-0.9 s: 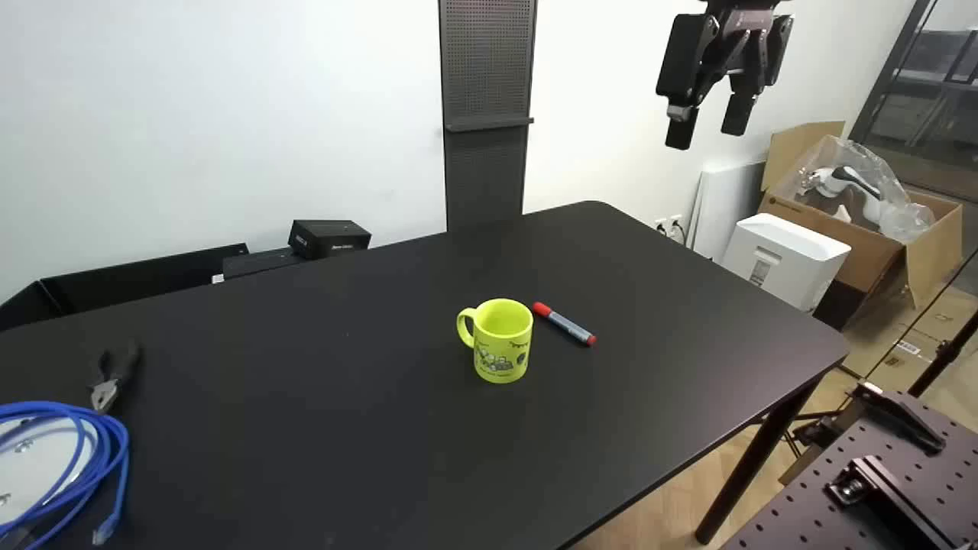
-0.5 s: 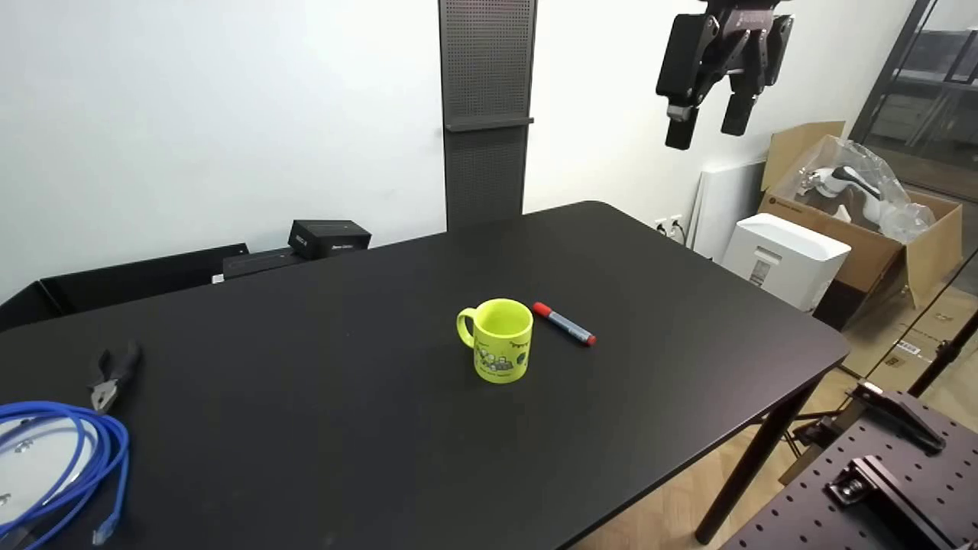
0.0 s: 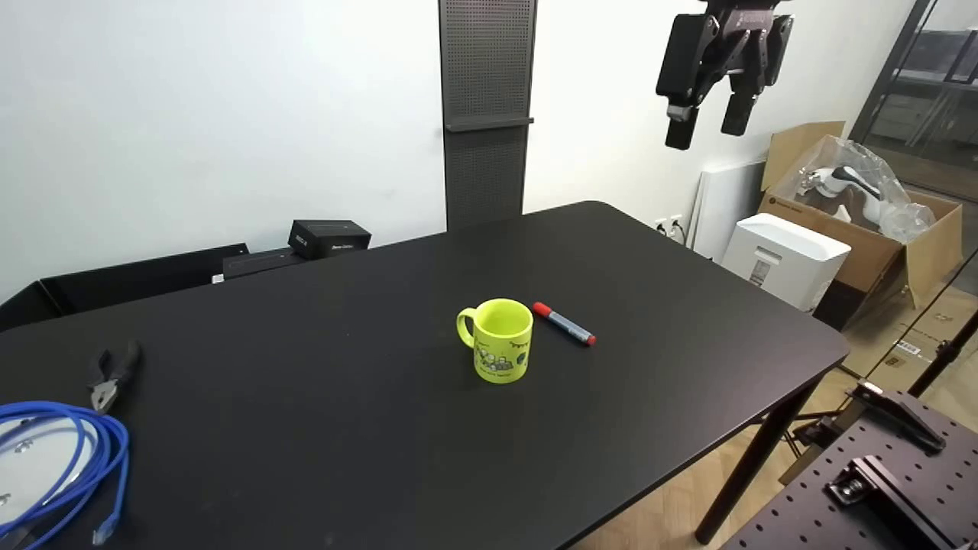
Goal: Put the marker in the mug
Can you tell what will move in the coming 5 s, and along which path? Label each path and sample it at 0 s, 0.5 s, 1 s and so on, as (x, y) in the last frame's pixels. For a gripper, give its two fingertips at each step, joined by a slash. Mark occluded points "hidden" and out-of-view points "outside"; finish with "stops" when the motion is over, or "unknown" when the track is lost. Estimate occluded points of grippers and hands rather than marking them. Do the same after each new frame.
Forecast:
gripper: (729, 131)/(678, 145) (704, 128)/(655, 143) (655, 129)/(612, 148) (612, 157)/(572, 175) (610, 167)/(570, 186) (585, 217)/(549, 237) (573, 254)/(542, 274) (583, 270)/(553, 292) (590, 283)/(561, 306) (596, 298)/(568, 322) (596, 313)/(574, 333)

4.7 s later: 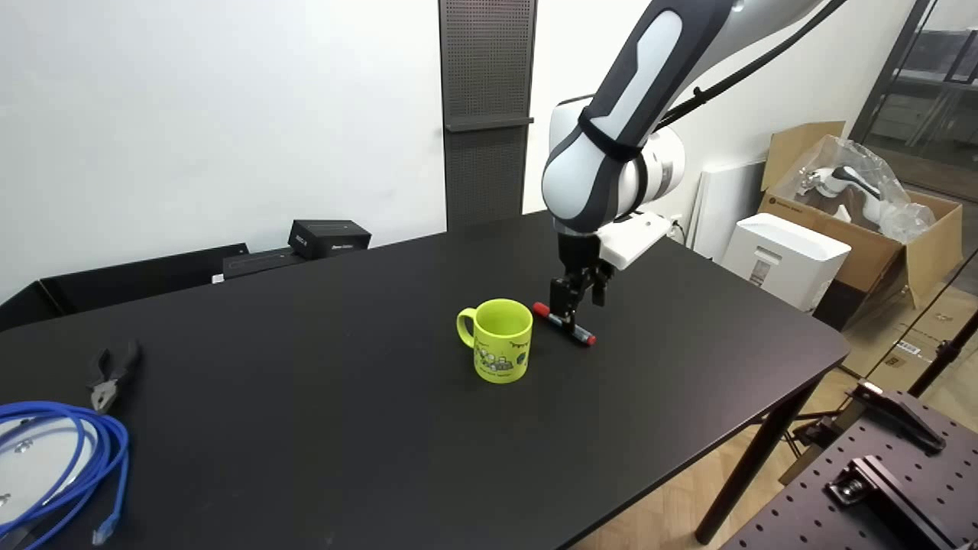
gray marker with red cap: (564, 324) (566, 322) (568, 321) (560, 302) (559, 249) (573, 240) (584, 249) (596, 256) (579, 268) (551, 285) (535, 294)
gripper: (597, 304)/(570, 329) (594, 319)/(579, 334) (591, 329)/(585, 335) (585, 314)/(578, 320) (586, 255)/(580, 262) (608, 240)/(603, 248) (612, 244)/(608, 252) (633, 249)/(630, 257) (608, 253)/(606, 261) (576, 273)/(575, 280) (562, 281)/(560, 289)

